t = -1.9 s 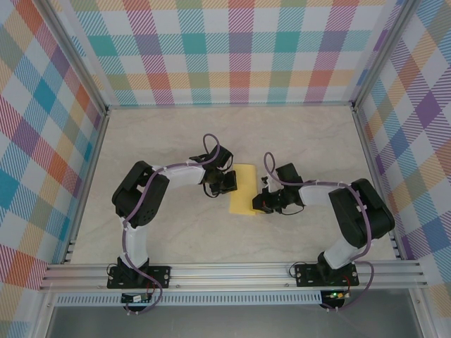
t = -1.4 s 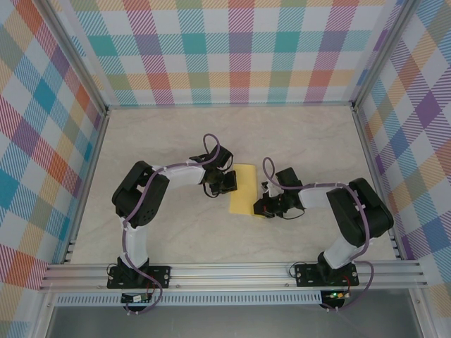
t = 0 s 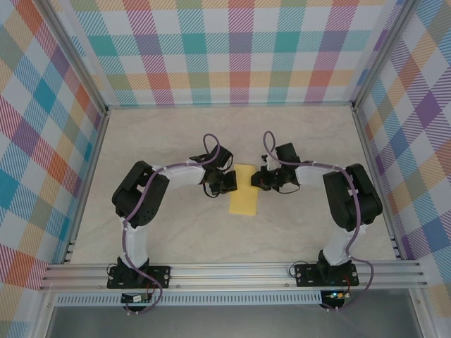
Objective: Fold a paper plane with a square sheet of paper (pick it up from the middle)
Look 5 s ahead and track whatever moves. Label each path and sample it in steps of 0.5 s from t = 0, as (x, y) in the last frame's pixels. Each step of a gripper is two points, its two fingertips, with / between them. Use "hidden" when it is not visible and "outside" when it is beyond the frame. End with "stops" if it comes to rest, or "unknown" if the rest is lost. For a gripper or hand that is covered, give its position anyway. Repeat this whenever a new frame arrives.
robot's right gripper: (250, 184)/(250, 185) (252, 183)/(252, 183) (252, 181)/(253, 181) (254, 178)/(254, 179) (254, 171)/(254, 171) (254, 173)/(254, 174) (253, 165)/(253, 166) (254, 170)/(254, 170) (256, 162)/(257, 162) (252, 190)/(253, 190) (250, 214)/(251, 215)

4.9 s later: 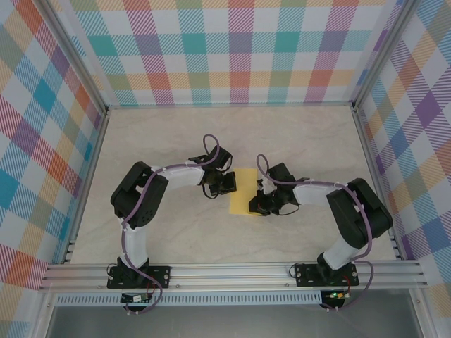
robot's left gripper: (234, 191)/(234, 191) (234, 191)/(234, 191) (232, 192)/(234, 192) (225, 187)/(232, 183) (224, 188)/(232, 184) (224, 190)/(233, 186) (224, 191)/(233, 186) (224, 191)/(233, 186) (226, 194)/(236, 189) (225, 209)/(235, 204) (228, 208)/(237, 203)
robot's right gripper: (248, 211)/(249, 211) (252, 211)/(254, 212) (253, 200)/(257, 201) (250, 184)/(258, 188) (249, 189)/(257, 192) (251, 189)/(258, 193) (248, 185)/(254, 188) (250, 190)/(256, 193) stops

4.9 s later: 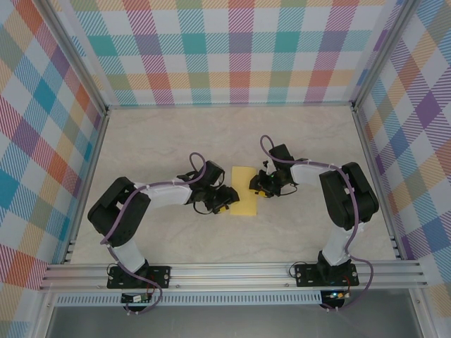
robot's left gripper: (229, 208)/(238, 202) (230, 209)/(239, 204) (235, 204)/(241, 200) (235, 201)/(241, 197) (236, 195)/(241, 190) (238, 192)/(241, 190) stops
robot's right gripper: (251, 190)/(256, 193) (250, 190)/(256, 193) (250, 190)/(256, 193) (251, 185)/(259, 190) (250, 193)/(261, 196) (236, 212)/(249, 206) (229, 213)/(243, 204) (230, 208)/(241, 202) (234, 208)/(243, 203) (234, 209)/(248, 203) (232, 214)/(243, 207)

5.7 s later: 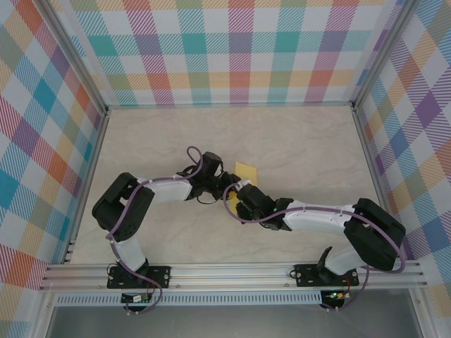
robot's left gripper: (238, 191)/(243, 186) (221, 193)/(229, 186) (231, 206)/(235, 204) (231, 208)/(234, 207) (218, 207)/(222, 206) (218, 205)/(222, 204) (226, 200)/(230, 198) (226, 203)/(230, 201) (226, 203)/(231, 202) (226, 203)/(231, 202) (225, 207)/(229, 206)
robot's right gripper: (241, 205)/(241, 205) (246, 195)/(246, 195) (246, 198)/(247, 198) (247, 199)/(248, 199) (239, 201)/(240, 201) (236, 200)/(237, 200) (236, 200)/(238, 199) (237, 201)/(240, 201) (237, 200)/(241, 200) (241, 197)/(241, 197) (243, 200)/(244, 200)

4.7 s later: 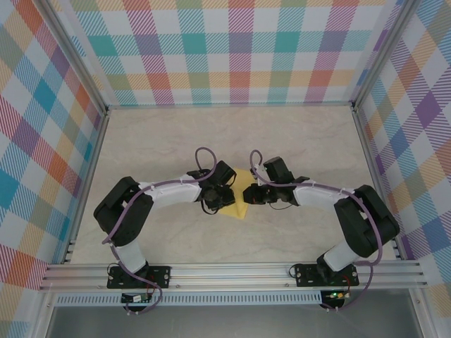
robot's left gripper: (226, 204)/(230, 202) (225, 207)/(229, 206) (225, 208)/(229, 207) (225, 208)/(228, 207) (225, 208)/(228, 207) (225, 208)/(228, 207) (225, 208)/(229, 207) (228, 202)/(230, 201) (233, 192)/(235, 190) (234, 194)/(237, 192) (234, 195)/(236, 194)

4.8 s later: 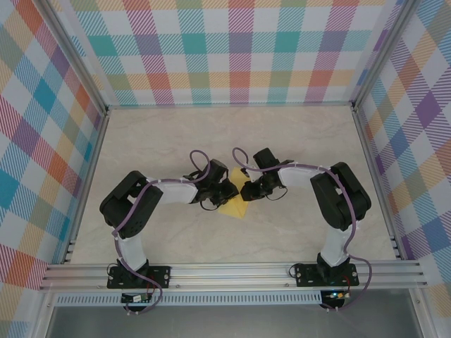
robot's left gripper: (234, 196)/(236, 194) (234, 195)/(237, 193) (234, 195)/(237, 193) (236, 193)/(241, 190) (239, 189)/(244, 186) (238, 192)/(242, 189) stops
robot's right gripper: (243, 198)/(245, 197) (242, 191)/(249, 192) (246, 196)/(247, 196) (248, 198)/(248, 198) (248, 198)/(249, 198) (247, 198)/(248, 199) (247, 198)/(248, 198) (250, 192)/(256, 193) (239, 205)/(240, 205) (238, 208)/(240, 208) (239, 209)/(241, 209)

